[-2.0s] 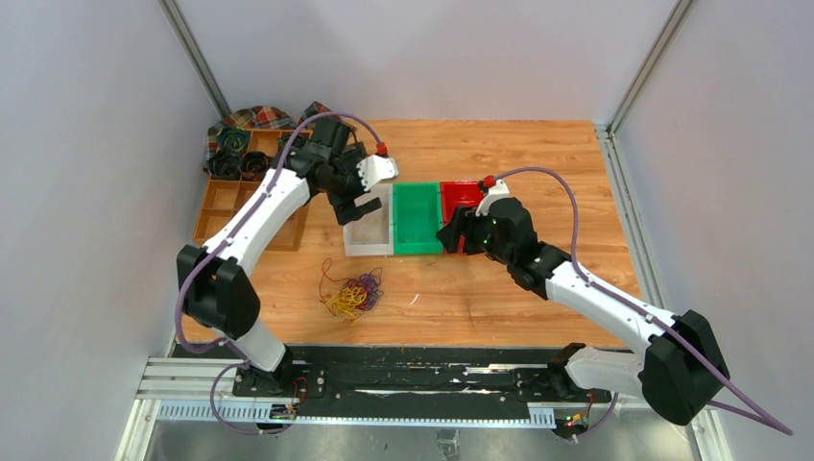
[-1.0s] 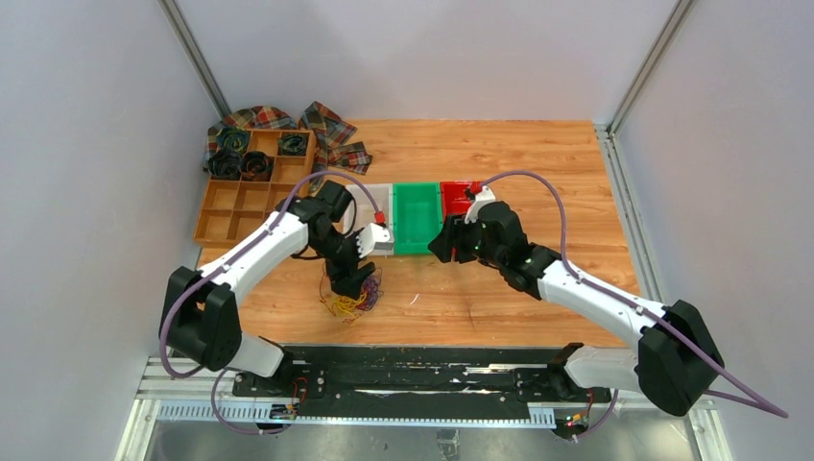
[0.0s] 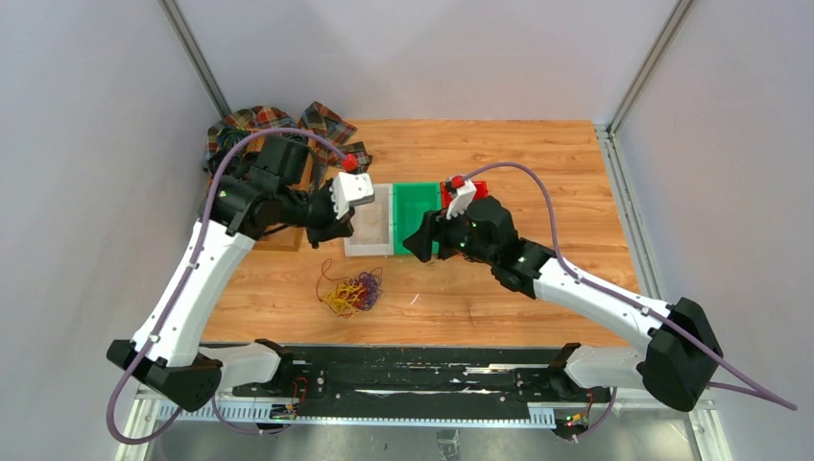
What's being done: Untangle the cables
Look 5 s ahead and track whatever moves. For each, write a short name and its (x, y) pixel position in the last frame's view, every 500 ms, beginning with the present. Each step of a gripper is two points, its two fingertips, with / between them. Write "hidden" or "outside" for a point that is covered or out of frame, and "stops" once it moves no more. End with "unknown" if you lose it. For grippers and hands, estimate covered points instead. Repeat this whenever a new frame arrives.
tangled bundle of purple and red cables: (356, 292) (356, 292) (356, 292) (356, 292) (356, 292) (356, 283) (360, 289) (358, 282) (344, 292) (334, 281) (340, 262)
yellow cable: (345, 297) (344, 297) (343, 299) (343, 298) (345, 296) (352, 274) (356, 274) (358, 261) (352, 246) (338, 221) (334, 206)
yellow cable: (347, 297) (347, 297) (346, 299) (346, 298) (347, 296) (354, 276) (356, 282) (361, 274) (355, 283) (343, 274) (342, 262)
red cable: (351, 288) (351, 288) (351, 288) (351, 288) (351, 288) (352, 283) (352, 292) (359, 291) (349, 300) (336, 289) (338, 272)
robot's left gripper: (353, 233)/(353, 233) (343, 275)/(346, 292) (350, 271)/(345, 290) (355, 277)/(352, 284) (353, 274)/(353, 275) (345, 241)/(345, 241) (345, 228)/(345, 228) (343, 219)/(343, 219) (340, 187)/(340, 187) (310, 131)/(310, 131) (310, 130)/(310, 130)
robot's right gripper: (403, 243)/(423, 234) (400, 248)/(419, 239) (413, 253)/(433, 245) (415, 252)/(433, 245) (415, 252)/(432, 245) (393, 251)/(413, 239) (356, 238)/(375, 223) (343, 229)/(361, 217) (330, 248)/(345, 238) (347, 266)/(360, 259) (357, 238)/(379, 223)

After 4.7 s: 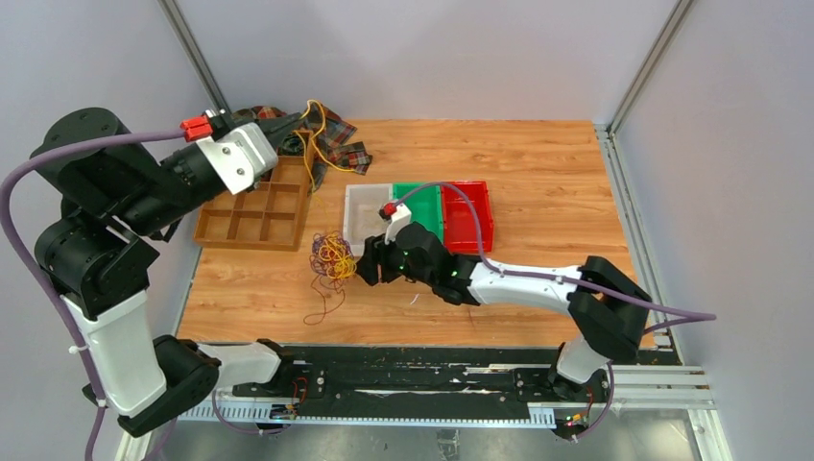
tangled bundle of purple and red cables: (331, 264) (350, 261) (348, 271) (347, 276) (345, 282) (342, 288) (340, 295) (342, 298) (345, 300) stops
yellow cable: (327, 204) (341, 208) (341, 208) (322, 180) (303, 152) (288, 134) (281, 134) (280, 127) (279, 120) (277, 113) (308, 133)
yellow cable: (334, 261) (350, 262) (350, 267) (348, 270) (346, 272) (343, 278) (337, 291) (346, 298) (356, 304) (365, 310) (366, 311)
red cable: (328, 274) (347, 270) (346, 282) (345, 284) (344, 285) (343, 288) (342, 297) (345, 300) (349, 302) stops
robot's left gripper: (302, 116)/(302, 116) (316, 132)/(316, 132) (318, 132)/(318, 132) (304, 110)/(304, 110) (255, 41)/(255, 41) (229, 21)/(229, 21) (229, 18)/(229, 18) outside outside outside (255, 19)/(255, 19)
robot's right gripper: (354, 265)/(371, 257) (348, 229)/(369, 209) (333, 226)/(344, 215) (338, 259)/(344, 256) (345, 272)/(351, 269) (344, 257)/(365, 241) (320, 256)/(336, 236) (299, 269)/(311, 256) (330, 296)/(342, 291) (332, 273)/(351, 264) (327, 211)/(345, 204)

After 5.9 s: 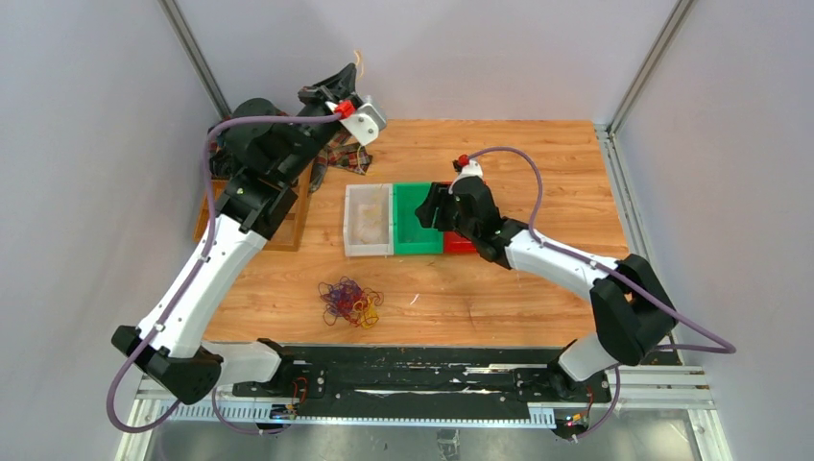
tangled bundle of purple and red cables: (348, 303) (348, 303) (348, 303) (348, 303) (348, 303) (348, 303) (348, 303) (348, 303) (348, 303) (352, 300) (379, 279)
yellow cable: (368, 172) (368, 195) (369, 219) (369, 222) stops
yellow cable: (366, 311) (366, 311) (366, 311) (366, 311) (366, 311) (366, 311) (366, 311) (366, 311) (367, 311) (369, 306) (377, 265)
red cable: (352, 304) (352, 304) (352, 304) (352, 304) (352, 304) (352, 304) (352, 304) (352, 304) (352, 304) (356, 301) (381, 278)
robot's left gripper: (354, 67)/(354, 67) (364, 106)/(364, 106) (370, 163)/(370, 163) (369, 198)/(369, 198) (373, 209)/(373, 209) (362, 176)/(372, 210) (360, 214)/(363, 249) (359, 291)/(359, 309) (359, 301)/(360, 306) (362, 295)/(362, 295) (358, 256)/(358, 257)
robot's right gripper: (418, 210)/(436, 211) (428, 215)/(446, 216) (432, 217)/(450, 218) (437, 217)/(455, 219) (441, 222)/(459, 223) (443, 224)/(461, 225) (443, 228)/(460, 228) (444, 246)/(461, 245) (444, 246)/(461, 245) (442, 247)/(459, 245) (385, 252)/(402, 242)

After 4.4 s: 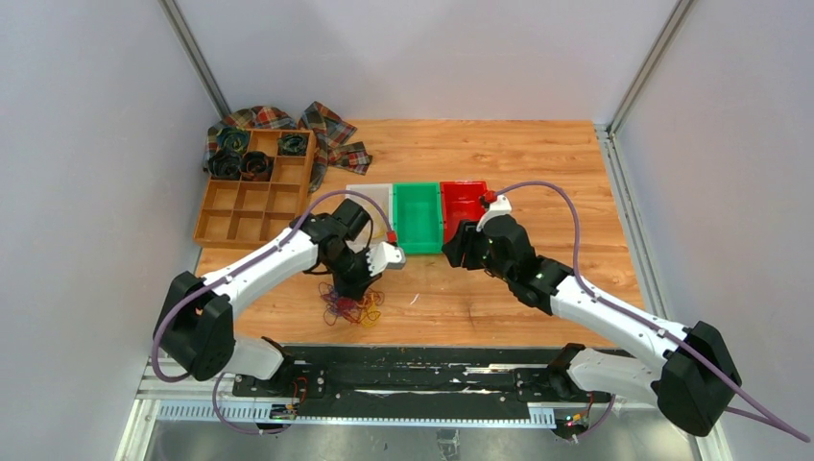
tangled bundle of purple and red cables: (348, 303) (382, 278) (349, 289) (353, 289) (363, 280) (363, 287) (360, 276) (356, 267) (362, 270) (369, 270) (390, 285)
yellow cable: (368, 311) (379, 264) (359, 274) (362, 276) (367, 270) (364, 273) (362, 252) (361, 236) (364, 231) (364, 216) (346, 151)
red cable: (352, 304) (384, 277) (349, 290) (352, 291) (361, 281) (361, 288) (357, 275) (352, 264) (357, 267) (370, 268) (389, 282)
robot's left gripper: (361, 299)/(361, 299) (360, 256)/(360, 256) (351, 250)/(351, 250) (353, 250)/(353, 250) (355, 252)/(355, 252) (356, 239)/(356, 239) (350, 204)/(350, 204) (341, 183)/(341, 183) (345, 182)/(345, 182) (335, 166)/(335, 166) (317, 109)/(317, 109)
robot's right gripper: (444, 247)/(460, 245) (392, 251)/(409, 241) (360, 264)/(376, 250) (352, 256)/(368, 243) (356, 243)/(371, 233) (351, 244)/(366, 235) (358, 256)/(373, 248) (369, 260)/(385, 252) (345, 233)/(364, 217) (355, 245)/(364, 239) (395, 282)/(400, 277)

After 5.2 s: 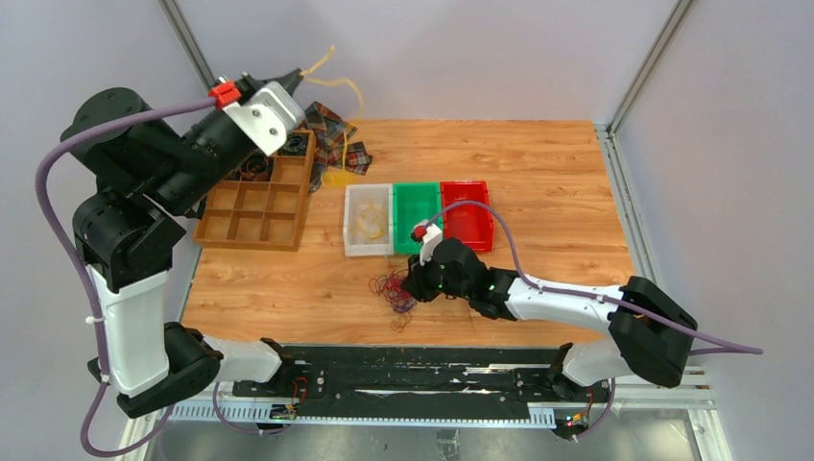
tangled bundle of purple and red cables: (398, 292) (409, 292) (429, 293) (425, 290) stops
yellow cable: (338, 125) (331, 93) (359, 162) (386, 201) (371, 218) (371, 222) (371, 225) (372, 225) (374, 224) (374, 224) hidden
red cable: (396, 288) (406, 289) (424, 291) (421, 288) stops
robot's left gripper: (300, 72)/(300, 72) (284, 55)/(284, 55) (343, 124)/(343, 124) (366, 157)/(366, 157) (355, 147)/(355, 147) (365, 175)/(365, 175) (366, 208)/(366, 208) (366, 209)/(373, 224) (369, 188)/(380, 223) (374, 241)/(380, 274) (391, 244)/(400, 277)
robot's right gripper: (402, 284)/(405, 282) (409, 281)/(416, 276) (412, 270)/(420, 263) (418, 271)/(427, 265) (419, 275)/(428, 270) (423, 283)/(431, 279) (430, 289)/(439, 284) (430, 276)/(439, 273) (427, 273)/(436, 269) (408, 260)/(414, 257) (397, 250)/(398, 250)

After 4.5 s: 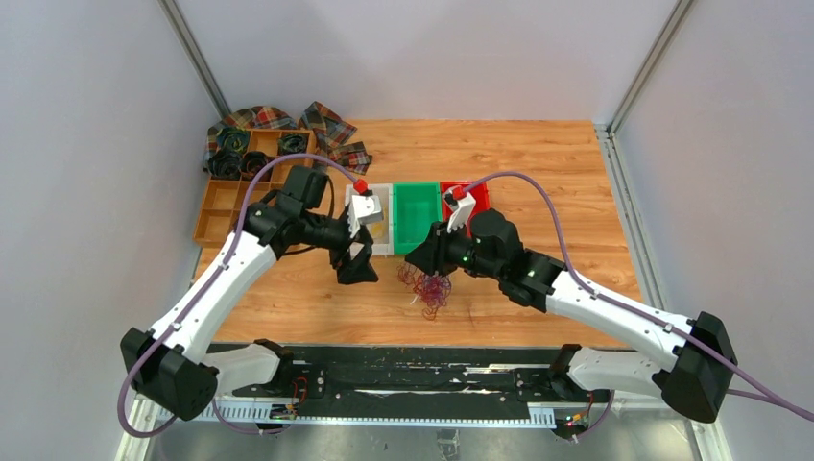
tangled bundle of purple and red cables: (429, 288) (424, 285) (416, 282) (415, 283) (385, 293) (375, 296) (375, 295) (371, 290) (369, 280) (394, 280) (415, 284)
red cable: (425, 287) (420, 284) (411, 276) (403, 263) (376, 255) (368, 241) (366, 225) (349, 203) (320, 182) (306, 169) (302, 149)
robot's left gripper: (373, 244)/(379, 278) (393, 242)/(403, 274) (405, 250)/(405, 250) (386, 230)/(386, 230) (375, 197)/(375, 198) (367, 170)/(367, 170) (360, 155)/(360, 155) (334, 122)/(334, 123) (265, 89)/(265, 90) (242, 76)/(243, 76) (228, 32)/(228, 32)
robot's right gripper: (406, 257)/(412, 254) (396, 249)/(396, 249) (397, 241)/(401, 239) (418, 253)/(433, 241) (375, 256)/(390, 241) (383, 263)/(402, 249) (371, 266)/(388, 245) (342, 257)/(359, 239) (355, 260)/(368, 247) (381, 270)/(392, 259) (415, 288)/(429, 276)

